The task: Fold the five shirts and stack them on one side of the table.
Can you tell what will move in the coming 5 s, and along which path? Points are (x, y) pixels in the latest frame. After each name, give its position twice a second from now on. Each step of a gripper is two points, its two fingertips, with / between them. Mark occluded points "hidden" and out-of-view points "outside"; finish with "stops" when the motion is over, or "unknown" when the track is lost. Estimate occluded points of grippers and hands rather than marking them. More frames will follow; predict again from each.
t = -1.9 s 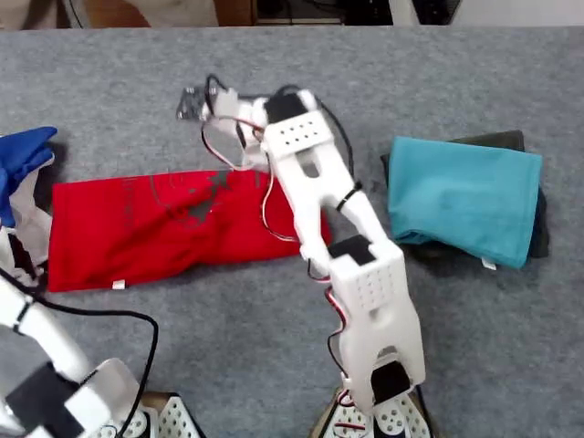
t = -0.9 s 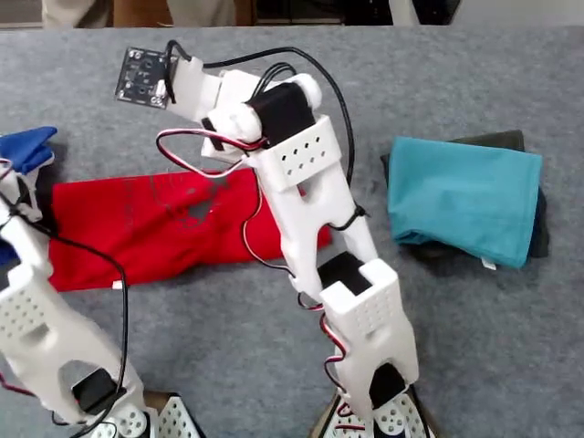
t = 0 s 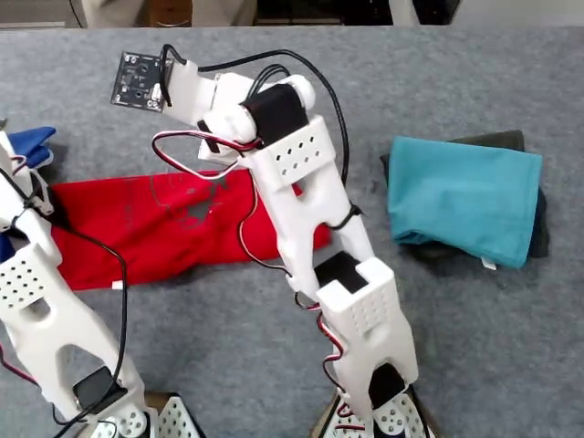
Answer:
red shirt: (184, 226) (181, 227) (180, 228) (186, 226) (190, 225) (193, 225) (194, 225) stops
white shirt: (21, 224) (21, 221) (27, 216) (49, 200) (61, 195) (62, 195) (61, 195) (29, 177) (19, 178) (41, 190) (41, 190)
royal blue shirt: (16, 192) (16, 193) (16, 198) (16, 214) (18, 220) (18, 221) (18, 220) (11, 234) hidden (9, 235) (11, 243)
left gripper: (67, 228)/(43, 225) (63, 223)/(49, 222) (69, 214)/(61, 215) (101, 197)/(93, 199) (127, 200)/(105, 195) (114, 190)/(86, 190) (88, 198)/(67, 200) (30, 200)/(21, 201) outside (16, 223)/(7, 224) (133, 222)/(103, 224)
right gripper: (245, 166)/(249, 153) (245, 166)/(249, 153) (247, 164)/(252, 151) (256, 156)/(261, 143) (265, 150)/(270, 138) (267, 149)/(273, 137) (266, 152)/(271, 141) (265, 153)/(270, 142) (265, 153)/(270, 142) (285, 145)/(291, 134) (340, 142)/(348, 133)

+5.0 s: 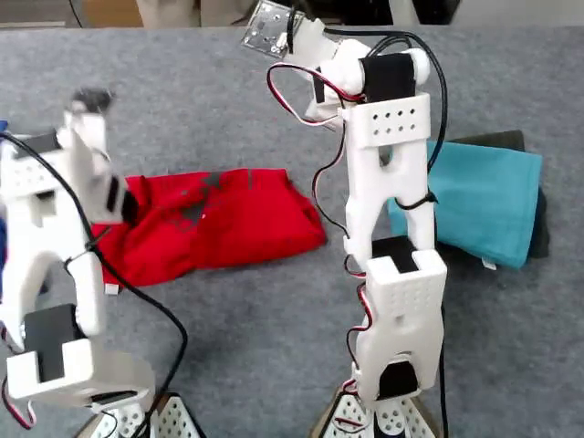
left gripper: (133, 222)/(103, 224) (127, 226)/(108, 227) (114, 223)/(102, 223) (122, 221)/(97, 219) (136, 217)/(102, 217) (109, 211)/(97, 209) (121, 223)/(95, 208) (120, 217)/(100, 204) (115, 211)/(105, 203) (132, 203)/(123, 198) (161, 187)/(153, 186)

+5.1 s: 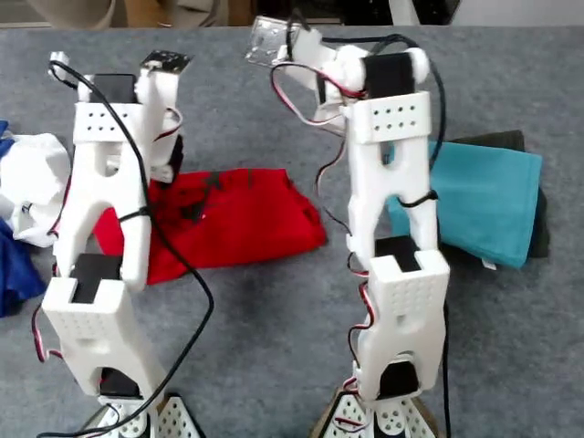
red shirt: (211, 222) (229, 216) (245, 215) stops
left gripper: (167, 184)/(159, 183) (214, 170)/(205, 168) (265, 167)/(257, 165) (281, 158)/(266, 158) (297, 149)/(274, 152) (249, 137)/(222, 138) (78, 213)/(63, 210) (8, 251)/(0, 248) (7, 257)/(0, 254) (43, 240)/(36, 237) (104, 211)/(95, 209)
right gripper: (349, 146)/(356, 137) (378, 140)/(385, 131) (400, 136)/(408, 128) (400, 133)/(409, 125) (401, 131)/(409, 123) (379, 140)/(386, 132) (269, 193)/(273, 184) (251, 222)/(255, 215) (303, 251)/(308, 243) (326, 260)/(332, 253) (324, 250)/(331, 243)

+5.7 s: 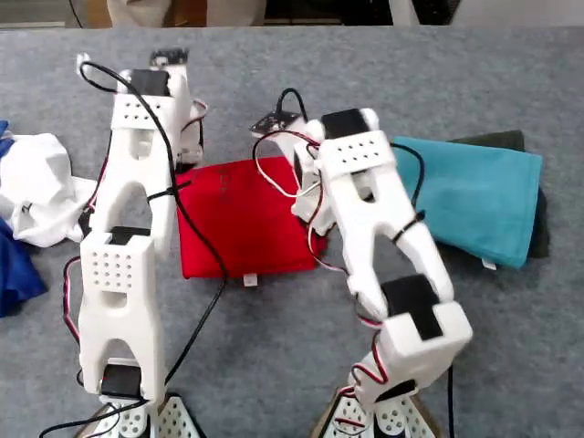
red shirt: (247, 217) (247, 217) (247, 217) (265, 203) (288, 186) (310, 169) (384, 166) (457, 163) (458, 170) (458, 176) (458, 176)
left gripper: (188, 171)/(179, 171) (167, 195)/(156, 194) (143, 236)/(133, 235) (136, 246)/(125, 246) (132, 248)/(121, 248) (128, 250)/(117, 250) (129, 250)/(117, 250) (130, 250)/(117, 250) (74, 249)/(56, 253) (29, 248)/(7, 255) outside
right gripper: (322, 236)/(329, 230) (334, 280)/(344, 269) (293, 264)/(316, 253) (297, 240)/(317, 231) (315, 218)/(328, 211) (332, 195)/(339, 192) (410, 193)/(417, 193) (488, 192)/(495, 194) (484, 195)/(492, 198) (477, 199)/(488, 201) (463, 207)/(478, 203)

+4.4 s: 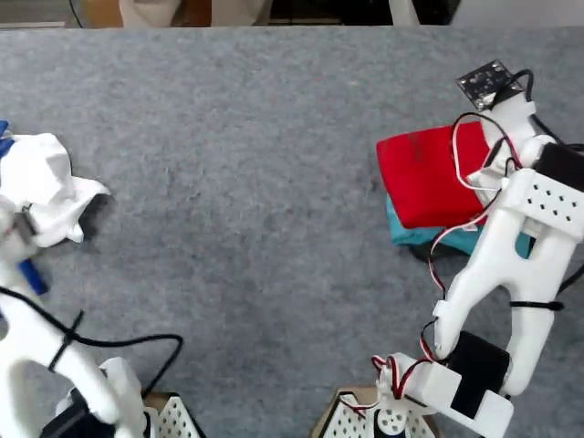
royal blue shirt: (13, 246) (13, 246) (32, 235) (91, 264) (117, 276) stops
left gripper: (29, 248)/(7, 255) outside (84, 245)/(75, 248) (182, 272)/(155, 274) (99, 255)/(69, 274) (73, 277)/(46, 295) (47, 299)/(22, 316) (122, 252)/(89, 266) (181, 219)/(140, 225) (183, 222)/(144, 223) (167, 235)/(145, 227)
right gripper: (480, 197)/(490, 201) (463, 207)/(478, 203) (463, 207)/(478, 203) (442, 205)/(457, 200) (333, 217)/(345, 205) (259, 237)/(269, 220) (184, 256)/(193, 235) (262, 193)/(276, 178) (306, 177)/(323, 164) (306, 183)/(323, 170) (297, 187)/(315, 173)

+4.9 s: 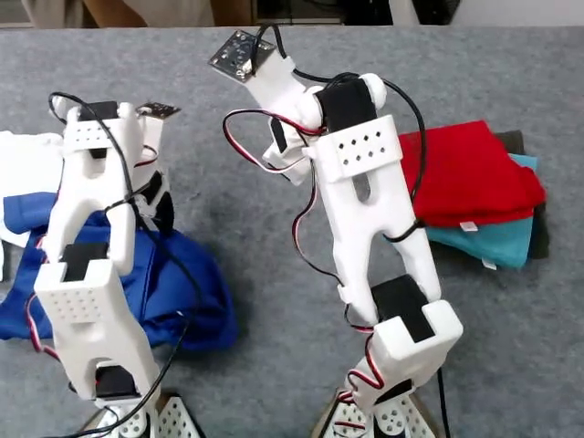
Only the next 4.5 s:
royal blue shirt: (117, 278) (117, 278) (117, 277) (103, 266) (73, 270) (48, 289) (44, 296) (95, 295) (158, 293) (212, 285)
left gripper: (167, 235)/(144, 227) (165, 234)/(150, 228) (164, 234)/(155, 229) (97, 202)/(88, 202) outside outside outside outside outside (100, 222)/(93, 228)
right gripper: (297, 187)/(315, 173) (297, 187)/(314, 173) (297, 186)/(314, 172) (294, 185)/(311, 171) (216, 230)/(229, 210) (120, 299)/(126, 268) (93, 306)/(95, 286) (164, 294)/(165, 280) (254, 281)/(255, 270) (320, 256)/(322, 248)

